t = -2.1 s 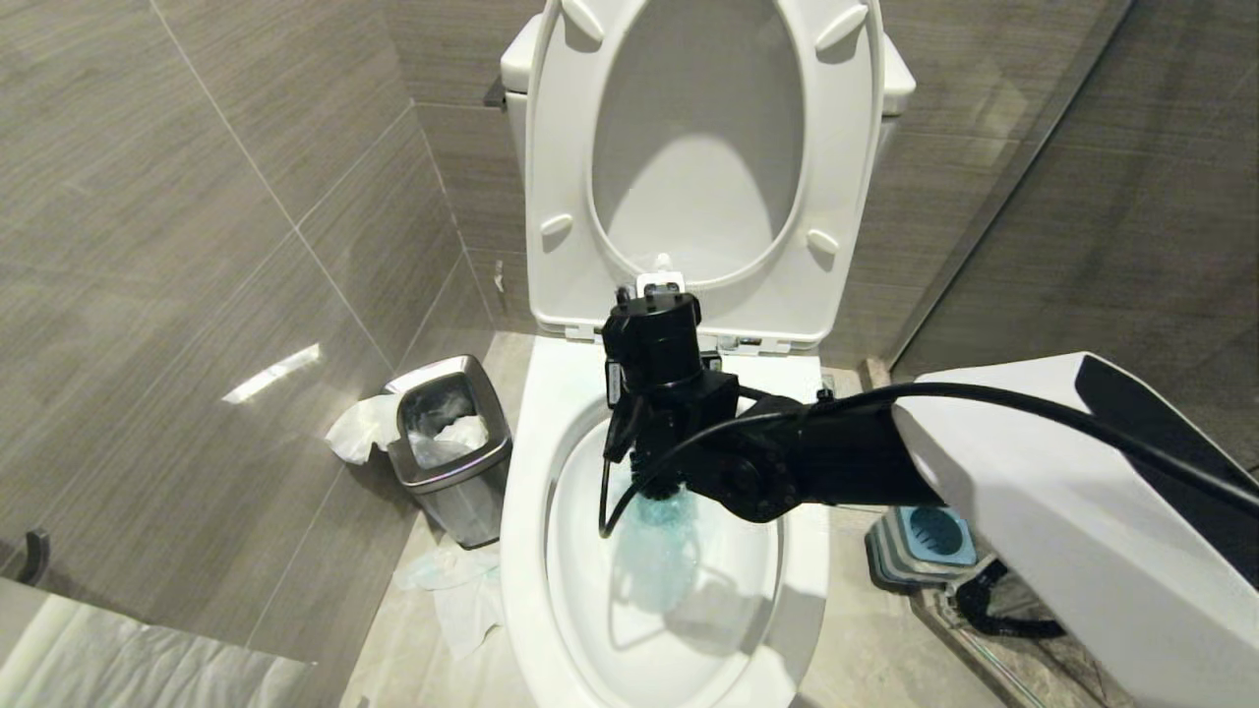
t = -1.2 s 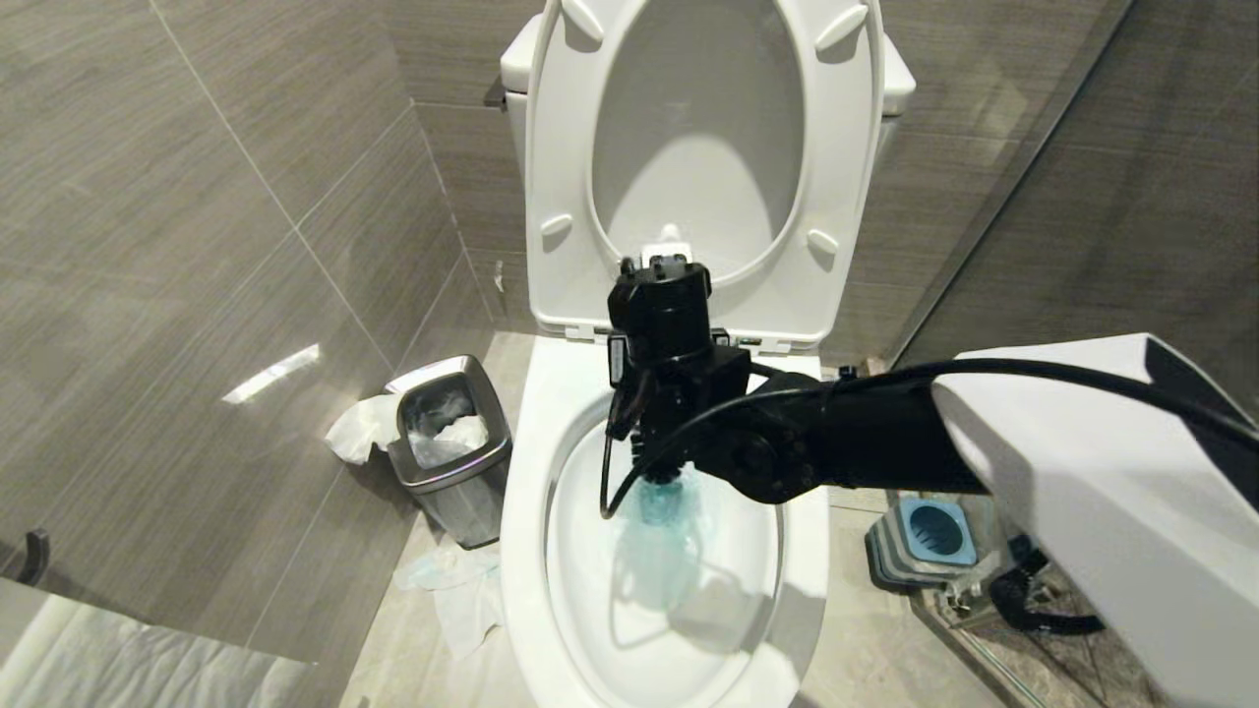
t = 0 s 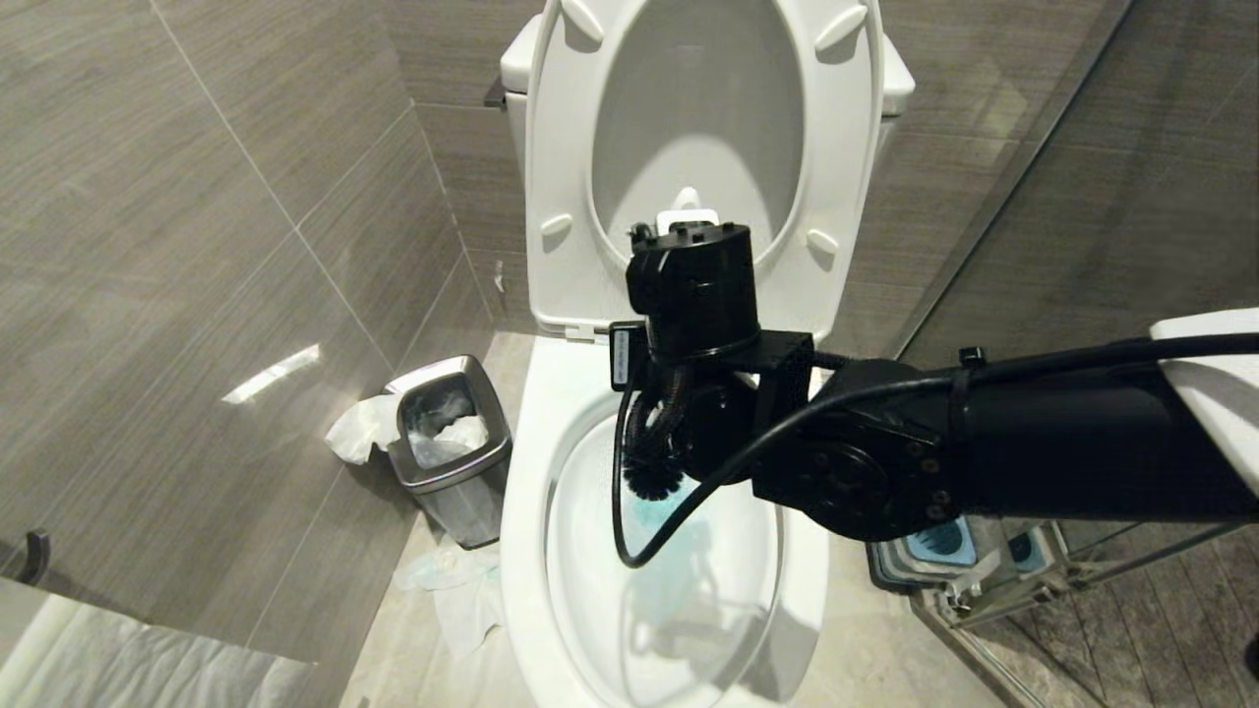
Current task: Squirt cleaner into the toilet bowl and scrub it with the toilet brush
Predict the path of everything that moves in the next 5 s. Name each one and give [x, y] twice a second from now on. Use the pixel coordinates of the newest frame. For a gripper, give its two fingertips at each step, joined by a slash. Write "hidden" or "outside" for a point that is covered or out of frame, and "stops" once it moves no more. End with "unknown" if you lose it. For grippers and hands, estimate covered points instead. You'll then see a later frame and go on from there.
toilet brush with white handle: [667, 366] [642, 391] [639, 388] [654, 384] [669, 391] [676, 422] [647, 442] [634, 429] [654, 420] [680, 423] [670, 444]
robot's right gripper: [659, 321]/[675, 320] [630, 353]/[645, 352] [624, 348]/[638, 347] [650, 342]/[663, 342] [669, 346]/[684, 345] [670, 382]/[686, 380] [635, 410]/[652, 408] [614, 392]/[630, 391] [647, 365]/[661, 364] [682, 376]/[695, 375] [683, 398]/[699, 397]

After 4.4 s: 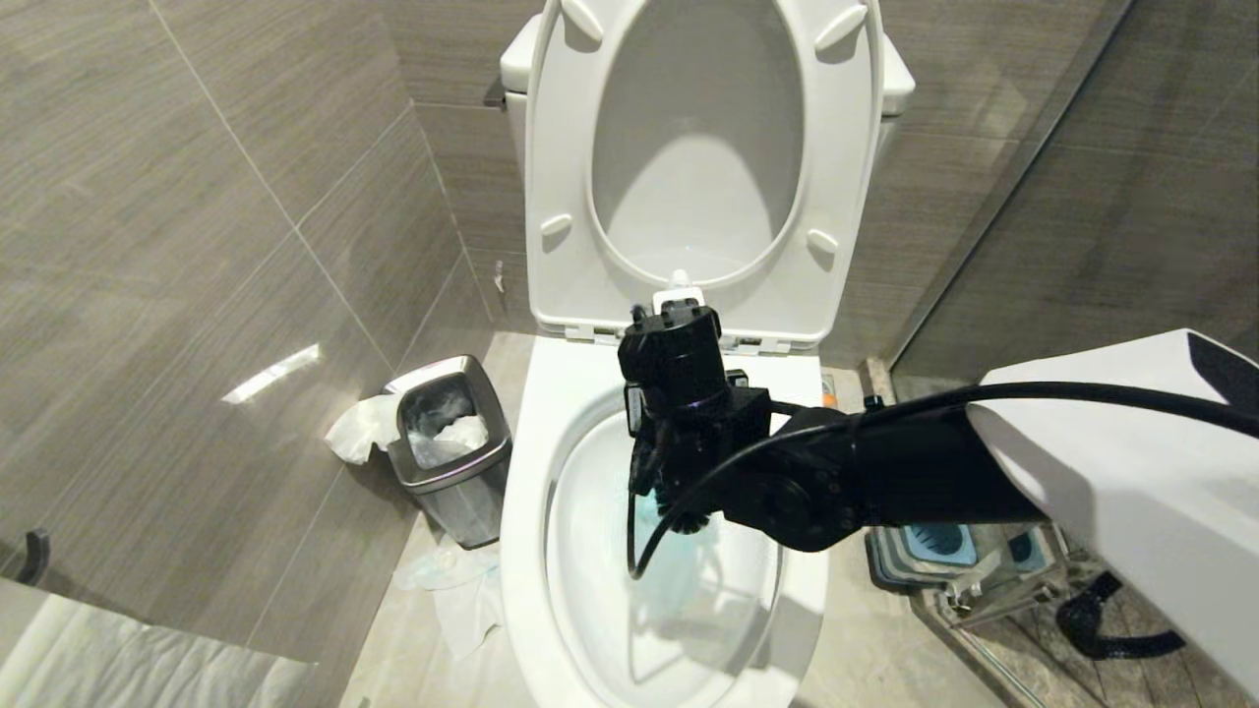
toilet brush with white handle: [683, 419] [672, 440] [661, 460] [621, 430] [651, 391] [681, 399] [682, 425] [644, 419] [651, 392] [679, 365] [755, 329]
robot's right gripper: [674, 373]/[687, 372] [689, 390]/[705, 389] [643, 421]/[660, 419] [602, 392]/[619, 391] [647, 336]/[661, 335] [689, 362]/[703, 361] [668, 386]/[684, 384] [630, 376]/[646, 375] [642, 353]/[657, 351] [667, 323]/[684, 321] [732, 278]/[752, 277]

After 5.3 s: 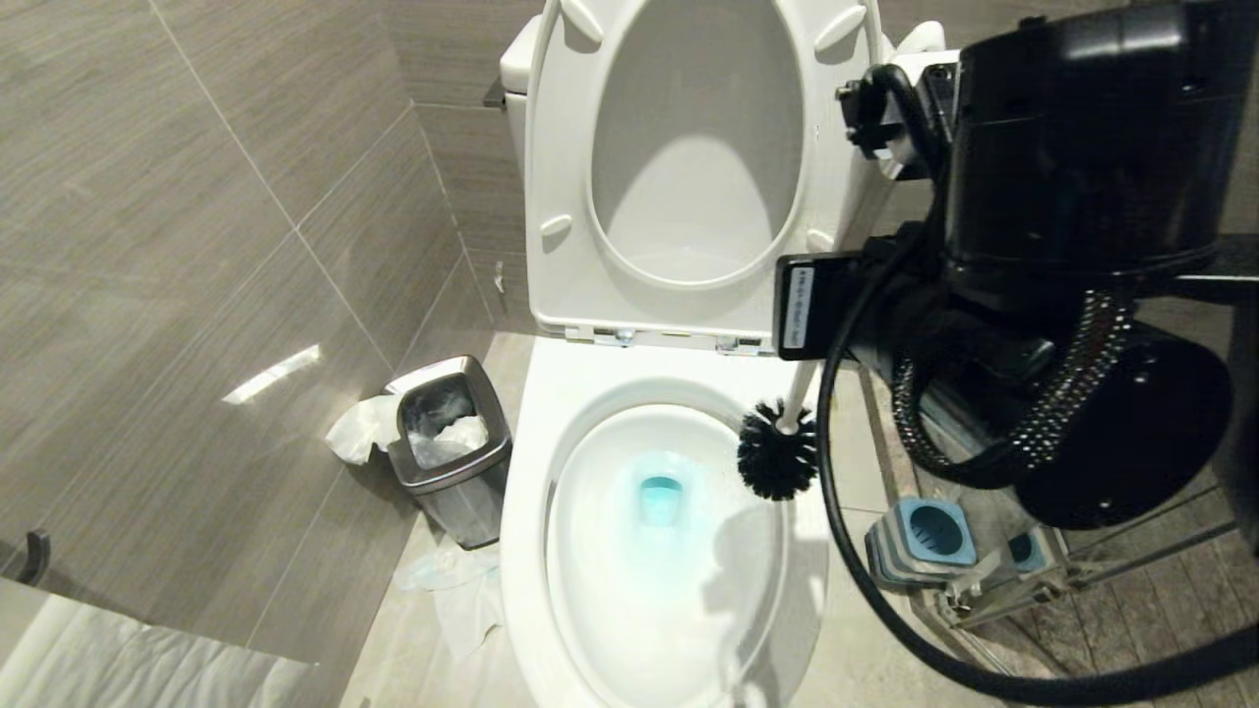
toilet brush with white handle: [830, 307] [965, 287] [1030, 332] [1061, 372] [1068, 378] [1050, 381] [1029, 390] [1030, 408] [1023, 417] [1016, 419] [1016, 427]
robot's right gripper: [819, 263]/[841, 262] [972, 239]/[995, 240] [1033, 292]/[1054, 295] [1065, 335]/[1085, 339] [1070, 341]/[1088, 344] [1058, 332]/[1076, 334] [1033, 353]/[1049, 355] [1040, 377]/[1055, 380] [1031, 385]/[1046, 388] [1024, 388]/[1038, 391] [1028, 398]/[1043, 400]

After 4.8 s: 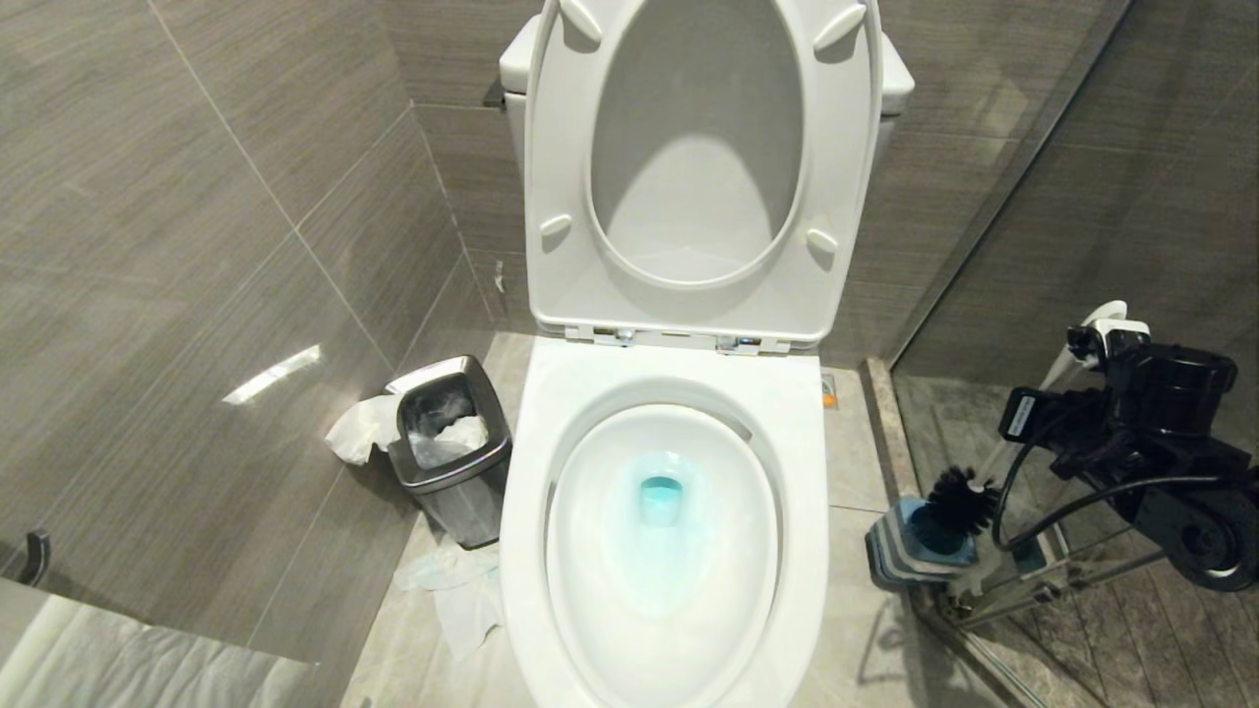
toilet brush with white handle: [1017, 421] [1015, 436] [1012, 442] [1010, 435] [1010, 427] [1007, 431] [1004, 440] [1003, 448] stops
robot's right gripper: [1028, 392]/[1042, 394] [1029, 399]/[1044, 401] [1026, 411]/[1040, 413] [1021, 403]/[1034, 405] [1020, 395]/[1033, 397] [1015, 398]/[1029, 400] [1014, 413]/[1027, 415] [1010, 431]/[1023, 433] stops

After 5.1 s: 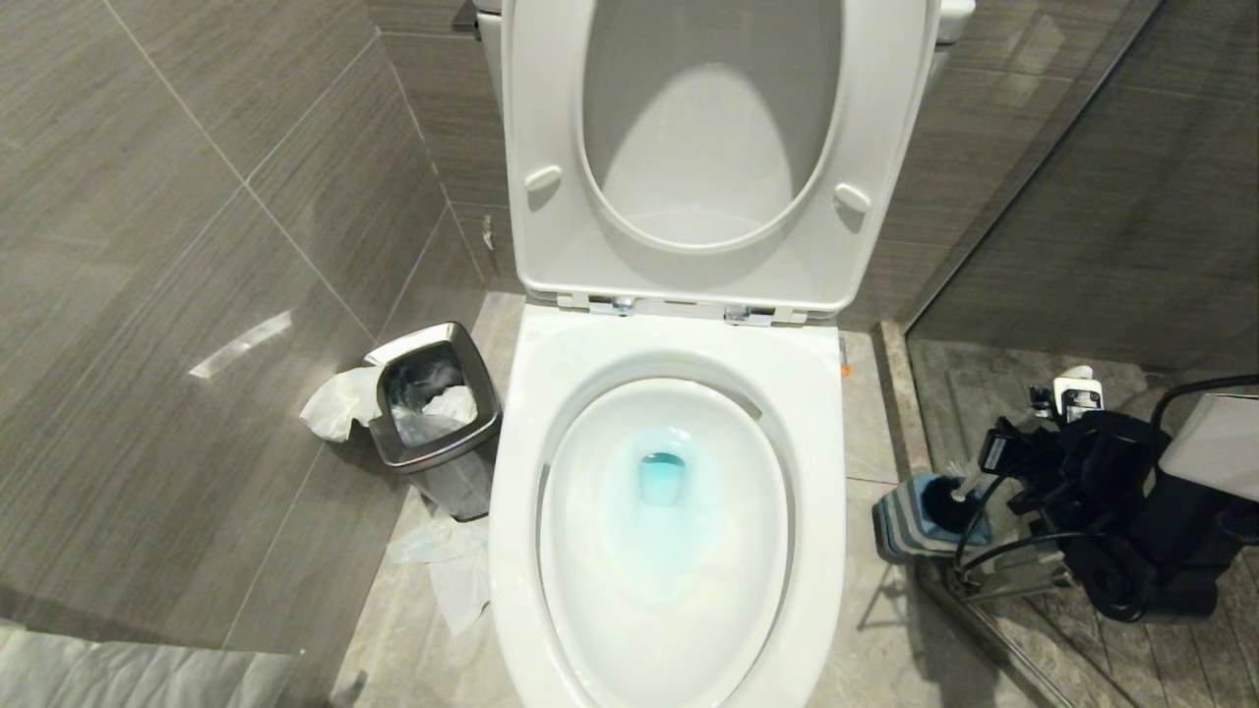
toilet brush with white handle: [1001, 454] [1003, 464] [1006, 478] stops
robot's right gripper: [1005, 422]/[1027, 425] [990, 423]/[1053, 432] [987, 442]/[1066, 452] [990, 471]/[1078, 481] [1000, 485]/[1096, 493] [1016, 469]/[1121, 474] [1028, 442]/[1140, 440] [1032, 422]/[1147, 418] [1028, 422]/[1142, 418] [1023, 421]/[1135, 416] [1021, 420]/[1131, 416]

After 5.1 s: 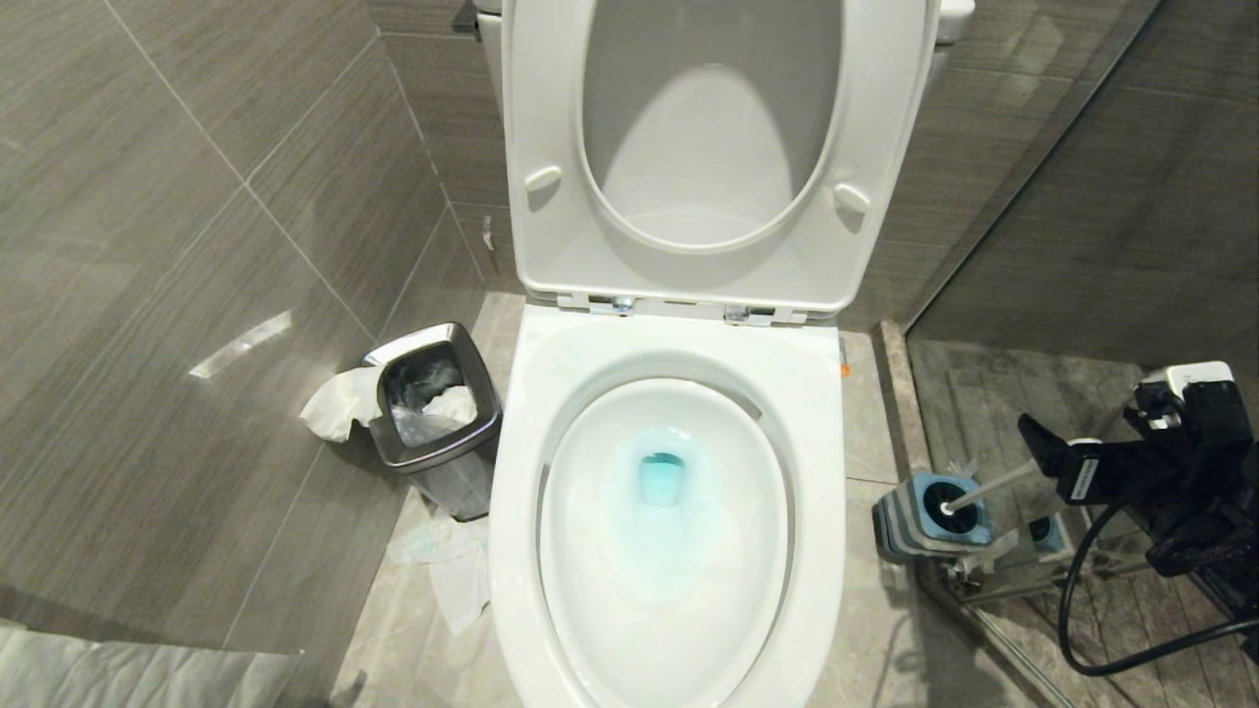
robot's right gripper: [1024, 419]/[1128, 415] [1056, 413]/[1091, 412] [1078, 406]/[1079, 406] [1109, 343]/[1111, 343] [1185, 310]/[1188, 310] outside outside outside stops

